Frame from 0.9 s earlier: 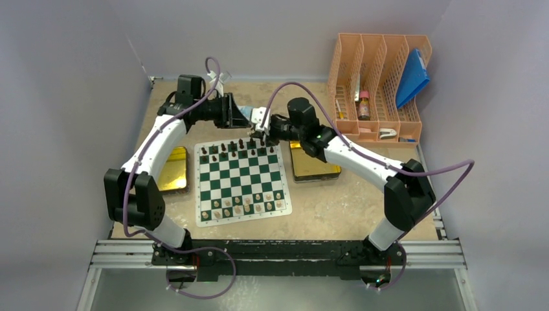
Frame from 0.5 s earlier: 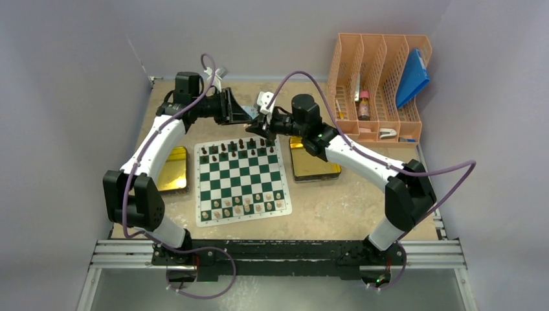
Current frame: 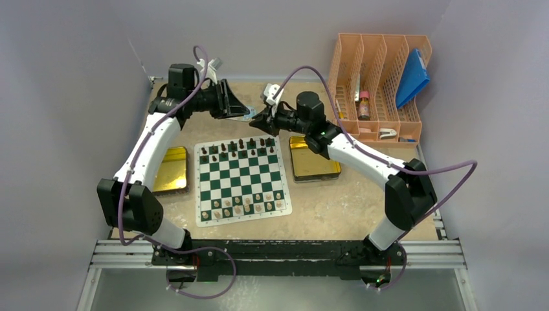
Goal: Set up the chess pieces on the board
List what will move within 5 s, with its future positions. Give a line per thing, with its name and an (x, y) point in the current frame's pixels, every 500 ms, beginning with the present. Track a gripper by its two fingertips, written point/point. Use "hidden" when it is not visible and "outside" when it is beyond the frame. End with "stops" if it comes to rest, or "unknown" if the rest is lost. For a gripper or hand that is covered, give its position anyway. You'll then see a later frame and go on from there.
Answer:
light wooden chess pawn: (248, 122) (248, 122) (248, 122) (250, 122) (251, 123) hidden hidden hidden hidden (206, 203) (205, 204)
robot's left gripper: (245, 112)/(249, 111) (247, 118)/(250, 117) (249, 120)/(251, 119) (251, 121)/(254, 120) (253, 122)/(253, 121) (240, 132)/(241, 132) (214, 171)/(215, 170) (206, 198)/(207, 197) (206, 199)/(207, 198) (205, 201)/(206, 200) (205, 205)/(206, 204)
robot's right gripper: (250, 121)/(251, 120) (250, 121)/(251, 120) (251, 121)/(251, 120) (252, 123)/(252, 122) (252, 125)/(254, 122) (256, 133)/(267, 110) (280, 129)/(299, 102) (290, 129)/(310, 102) (292, 125)/(314, 98) stops

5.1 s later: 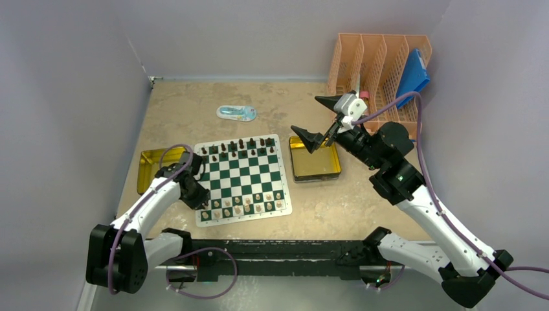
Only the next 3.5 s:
robot's left gripper: (205, 206)/(206, 205) (204, 205)/(205, 204) (204, 203)/(205, 202) (204, 205)/(206, 203) (201, 198)/(208, 191) (202, 151)/(218, 141) (218, 156)/(232, 151) (223, 157)/(236, 154)
robot's right gripper: (292, 124)/(315, 97) (292, 124)/(315, 97) (292, 124)/(315, 97) (293, 124)/(316, 96) (298, 123)/(321, 97) (305, 129)/(329, 118) (307, 141)/(329, 141) (306, 147)/(325, 149)

